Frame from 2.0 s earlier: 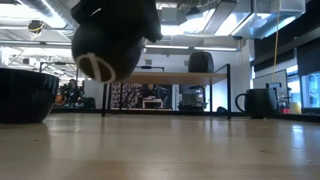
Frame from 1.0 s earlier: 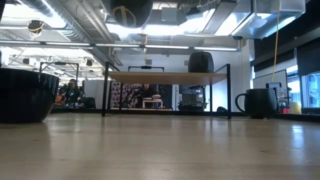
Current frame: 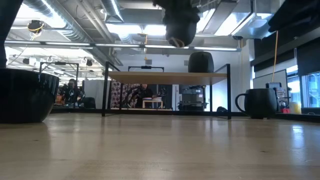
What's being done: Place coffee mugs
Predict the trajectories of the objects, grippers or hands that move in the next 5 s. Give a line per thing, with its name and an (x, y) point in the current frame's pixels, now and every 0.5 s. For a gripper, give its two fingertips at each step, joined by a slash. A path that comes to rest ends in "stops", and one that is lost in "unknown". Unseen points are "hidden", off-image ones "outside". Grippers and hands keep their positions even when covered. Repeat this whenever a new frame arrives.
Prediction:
black coffee mug: (181, 31) (176, 46) (175, 54) (175, 59) (175, 62) stops
robot's left gripper: (199, 21)/(199, 20) (189, 28)/(189, 28) (184, 39)/(184, 38) (183, 54)/(183, 54) (184, 57)/(184, 57) (186, 59)/(186, 58) (182, 61)/(183, 59) (177, 60)/(179, 59) (169, 61)/(171, 60) (161, 63)/(164, 62) (160, 63)/(162, 63)
robot's right gripper: (271, 21)/(272, 27) (269, 19)/(269, 26) (266, 15)/(267, 23) (266, 15)/(267, 23) (266, 15)/(267, 23) (266, 16)/(267, 23) (266, 16)/(267, 23) (268, 16)/(268, 24) (268, 17)/(268, 24) (271, 18)/(270, 26) (271, 18)/(271, 26)

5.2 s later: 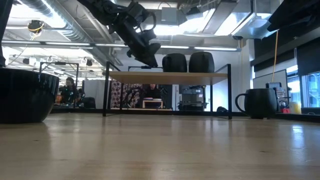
robot's left gripper: (154, 65)/(157, 66) (161, 60)/(164, 59) (165, 57)/(168, 57) (150, 57)/(153, 57) (159, 63)/(162, 63) (162, 62)/(165, 62) (163, 40)/(166, 39) outside outside outside outside
robot's right gripper: (271, 18)/(270, 26) (275, 19)/(273, 27) (275, 19)/(274, 27) (279, 21)/(277, 29) (279, 21)/(277, 29) (279, 21)/(277, 29) (278, 20)/(276, 29) (275, 8)/(273, 20) outside outside outside

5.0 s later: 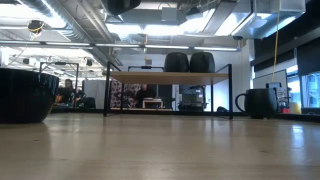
black coffee mug: hidden hidden hidden (316, 48) (282, 53) (279, 90) (275, 91) (270, 92) (267, 92) stops
robot's left gripper: outside (183, 0)/outside outside (159, 21)/(157, 13) (143, 43)/(138, 35) (145, 44)/(139, 35) (149, 40)/(145, 31) (149, 40)/(144, 31) (154, 40)/(151, 33) (181, 35)/(179, 26) (210, 62)/(213, 57)
robot's right gripper: outside outside outside outside (254, 53)/(254, 53) (249, 79)/(248, 79) (244, 80)/(240, 80) (239, 77)/(232, 77) (230, 35)/(218, 41) outside outside

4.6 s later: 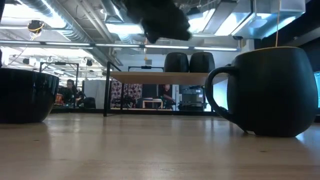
black coffee mug: (267, 92) (267, 92) (267, 92) (263, 90) (251, 32) (204, 33) (158, 35) (150, 53) (150, 60) stops
robot's left gripper: (188, 38)/(187, 30) (213, 71)/(216, 66) (216, 91)/(221, 89) (218, 87)/(221, 86) (215, 25)/(219, 21) (166, 1)/outside (149, 26)/(153, 24) (144, 51)/(147, 50) (146, 53)/(149, 53) (149, 54)/(152, 54) (145, 62)/(149, 62)

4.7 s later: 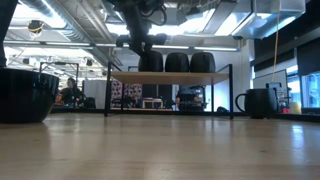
robot's left gripper: (146, 58)/(150, 58) (146, 61)/(150, 61) (146, 61)/(150, 61) (147, 63)/(150, 63) (147, 64)/(151, 64) (148, 65)/(152, 64) (146, 65)/(153, 65) (148, 63)/(155, 61) (148, 47)/(154, 44) (156, 13)/(161, 5) (139, 12)/(141, 1)
robot's right gripper: outside outside outside outside outside outside outside outside outside outside (280, 24)/(284, 28)

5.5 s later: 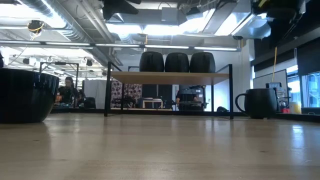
black coffee mug: (258, 103) (258, 103) (258, 103) (258, 103) (260, 103) (263, 100) (264, 88) (264, 75) (264, 63) (268, 66) (278, 91)
robot's right gripper: (272, 46)/(275, 45) (260, 60)/(262, 60) (260, 71)/(261, 70) (259, 86)/(259, 83) (266, 96)/(264, 92) (268, 96)/(267, 95) (272, 87)/(272, 87) (272, 60)/(272, 60) (279, 36)/(279, 36) (302, 57)/(302, 57) (317, 76)/(316, 76)

